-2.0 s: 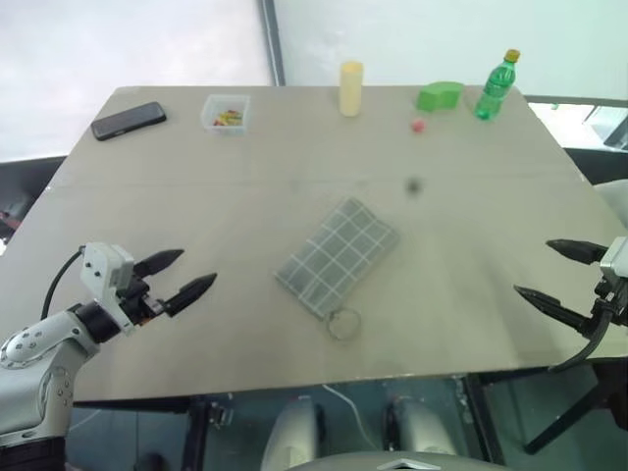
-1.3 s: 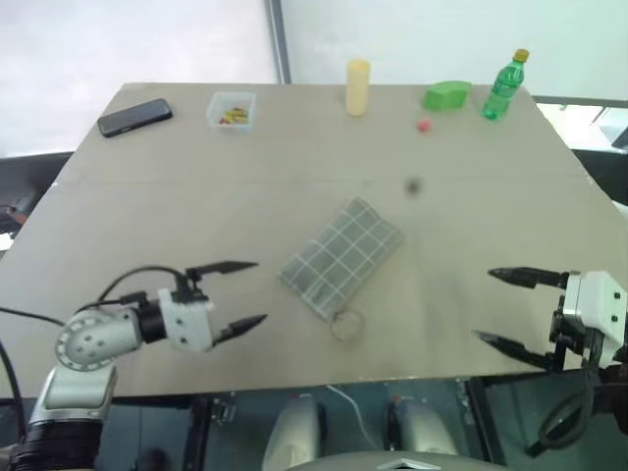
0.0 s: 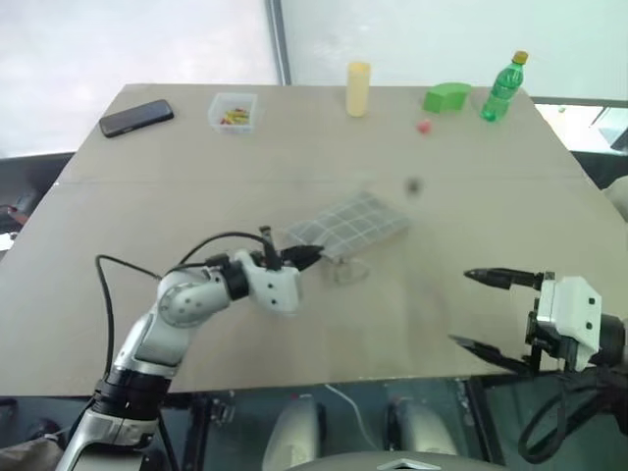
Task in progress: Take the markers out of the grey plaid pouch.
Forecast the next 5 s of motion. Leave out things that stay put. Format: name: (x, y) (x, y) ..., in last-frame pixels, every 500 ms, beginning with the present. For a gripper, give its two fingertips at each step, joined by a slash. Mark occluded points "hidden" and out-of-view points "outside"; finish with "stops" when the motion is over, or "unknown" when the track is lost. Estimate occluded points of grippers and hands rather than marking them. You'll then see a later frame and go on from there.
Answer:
grey plaid pouch: (346, 226) (394, 244) (375, 265) (365, 274) (365, 232) (365, 225) (368, 235) (366, 239) (365, 230) (371, 234) (373, 237)
left gripper: (324, 247)/(322, 255) (323, 234)/(327, 240) (311, 256)/(315, 262) (302, 270)/(306, 275) (321, 236)/(326, 240) (330, 238)/(334, 242) (320, 254)/(325, 258) (311, 256)/(316, 260) (316, 250)/(321, 254) (323, 252)/(329, 256) (324, 252)/(329, 256)
right gripper: (463, 273)/(448, 336) (441, 211)/(408, 248) (408, 234)/(383, 269) (372, 259)/(354, 294) (368, 223)/(345, 253) (362, 213)/(354, 223) (418, 203)/(416, 207) (461, 197)/(459, 201) (475, 204)/(453, 226) (400, 213)/(394, 219) (383, 226)/(378, 232)

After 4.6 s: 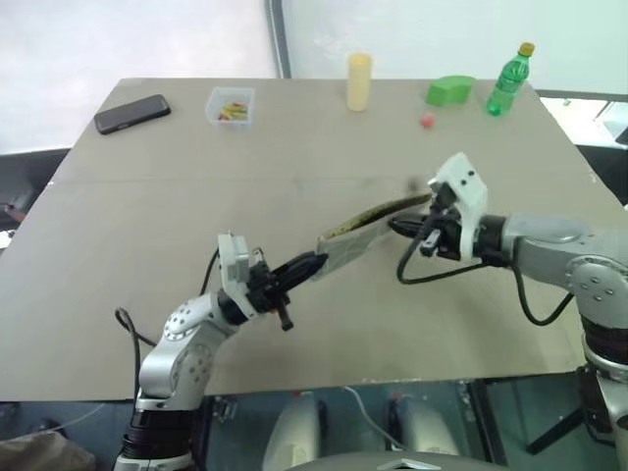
grey plaid pouch: (371, 234) (373, 238) (375, 242) (373, 258) (378, 270) (382, 272) (381, 266) (380, 263) (367, 258) (363, 237) (369, 242)
green highlighter marker: hidden hidden hidden hidden hidden hidden hidden (424, 219) (481, 234) (472, 245) hidden
left gripper: (323, 252)/(329, 256) (324, 252)/(330, 256) (326, 251)/(331, 255) (321, 260)/(325, 264) (324, 276)/(329, 280) (328, 276)/(333, 281) (327, 268)/(331, 273) (315, 260)/(320, 264) (304, 258)/(308, 262) (311, 254)/(317, 258) (321, 258)/(326, 262)
right gripper: (394, 218)/(388, 223) (381, 229)/(376, 234) (368, 239)/(364, 245) (357, 254)/(355, 265) (353, 268)/(352, 277) (350, 274)/(350, 279) (365, 255)/(364, 262) (435, 218)/(427, 234) (488, 219)/(477, 233) (484, 189)/(456, 218) (404, 215)/(391, 236)

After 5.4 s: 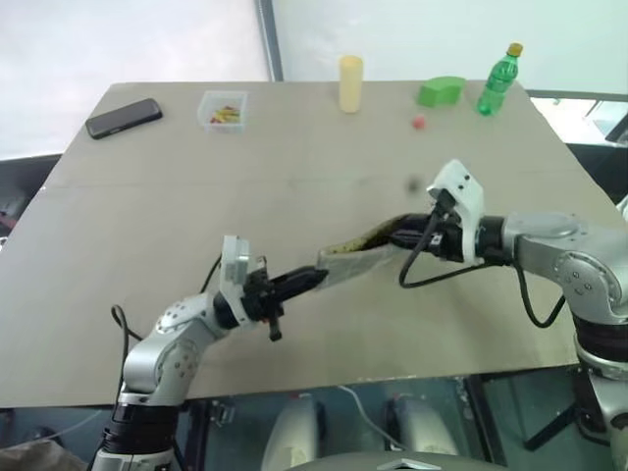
grey plaid pouch: (371, 248) (369, 247) (368, 246) (359, 255) (360, 270) (362, 272) (367, 267) (365, 259) (369, 241) (380, 233) (377, 240)
left gripper: (324, 268)/(329, 272) (323, 266)/(328, 269) (322, 263)/(327, 267) (315, 262)/(320, 265) (313, 277)/(318, 280) (313, 282)/(318, 285) (317, 278)/(322, 281) (314, 268)/(319, 272) (312, 248)/(317, 253) (316, 237)/(321, 242) (314, 248)/(319, 251)
right gripper: (391, 226)/(387, 238) (372, 235)/(370, 246) (354, 244)/(353, 254) (352, 246)/(352, 256) (344, 268)/(345, 276) (342, 268)/(344, 277) (350, 259)/(351, 268) (343, 257)/(344, 265) (366, 247)/(367, 256) (423, 221)/(424, 238) (451, 193)/(453, 221)

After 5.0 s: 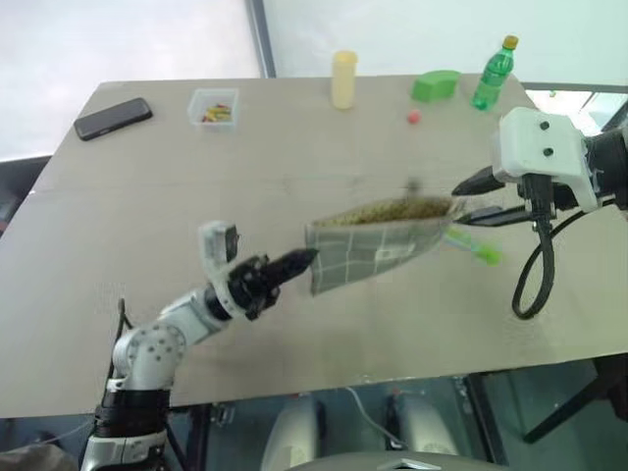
grey plaid pouch: (377, 240) (375, 263) (375, 262) (383, 266) (388, 265) (373, 253) (371, 252) (387, 261) (387, 267) (385, 273) (395, 267)
left gripper: (314, 248)/(319, 251) (316, 273)/(321, 276) (323, 271)/(328, 274) (328, 275)/(333, 279) (333, 276)/(338, 280) (333, 271)/(338, 274) (341, 265)/(346, 268) (348, 260)/(353, 264) (342, 272)/(347, 275) (336, 286)/(341, 288) (336, 271)/(341, 274)
right gripper: (451, 193)/(453, 221) (394, 225)/(396, 254) (381, 238)/(391, 261) (376, 253)/(382, 266) (370, 262)/(372, 269) (348, 261)/(350, 270) (355, 256)/(357, 270) (375, 256)/(376, 273) (360, 267)/(363, 282) (347, 277)/(351, 290) (378, 262)/(381, 277)

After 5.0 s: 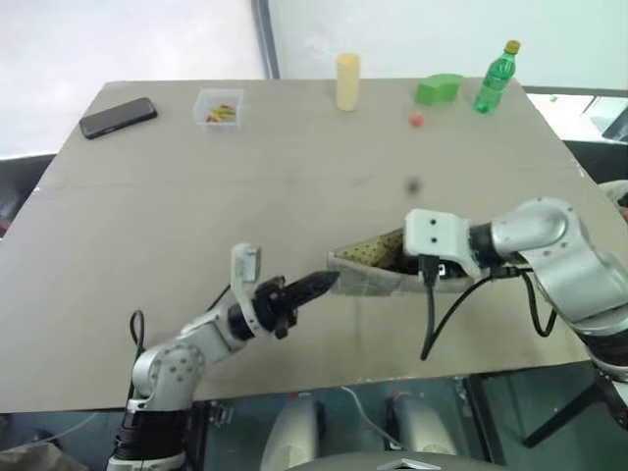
grey plaid pouch: (395, 267) (392, 274) (391, 260) (389, 243) (372, 232) (378, 216) (413, 181) (419, 189) (416, 189) (411, 187) (398, 184)
red and black marker: hidden hidden hidden (381, 235) (405, 221) (430, 206) (482, 152) (528, 169) (547, 243) (590, 273) (602, 281)
left gripper: (336, 271)/(341, 274) (331, 279)/(336, 283) (335, 266)/(341, 270) (335, 249)/(341, 253) (315, 245)/(320, 250) (292, 241)/(295, 244) (264, 245)/(268, 247) (282, 241)/(286, 244) (313, 236)/(317, 239) (314, 243)/(318, 246) (324, 225)/(332, 236)
right gripper: (378, 262)/(381, 277) (374, 272)/(377, 283) (375, 256)/(376, 265) (381, 232)/(378, 239) (402, 219)/(398, 226) (430, 202)/(426, 209) (477, 152)/(470, 160) (519, 163)/(509, 172) (501, 206)/(482, 212) (455, 209)/(447, 214) (427, 198)/(421, 202)

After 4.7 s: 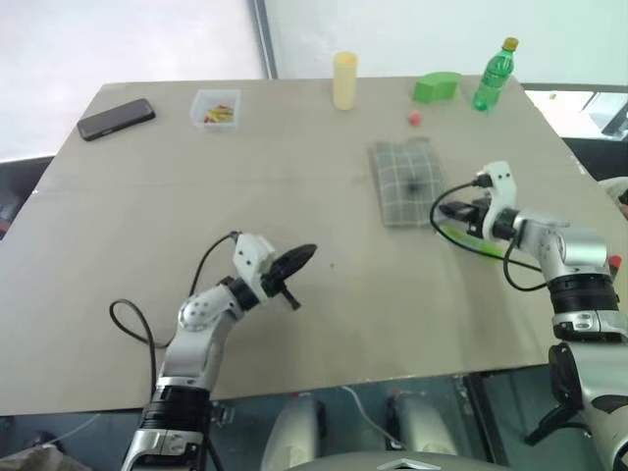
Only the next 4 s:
grey plaid pouch: (406, 184) (393, 185) (396, 181) (417, 173) (409, 178) (358, 191) (285, 198) (225, 231) (208, 240)
left gripper: (313, 244)/(317, 247) (331, 212)/(341, 228) (351, 197)/(360, 213) (361, 197)/(370, 211) (361, 191)/(379, 221) (342, 200)/(353, 226) (279, 208)/(276, 225) (206, 271)/(223, 296) (180, 302)/(218, 336)
right gripper: (444, 204)/(438, 208) (415, 194)/(410, 198) (392, 188)/(387, 192) (382, 190)/(377, 194) (381, 191)/(376, 195) (393, 193)/(385, 201) (415, 201)/(399, 214) (449, 238)/(427, 264) (477, 266)/(448, 304)

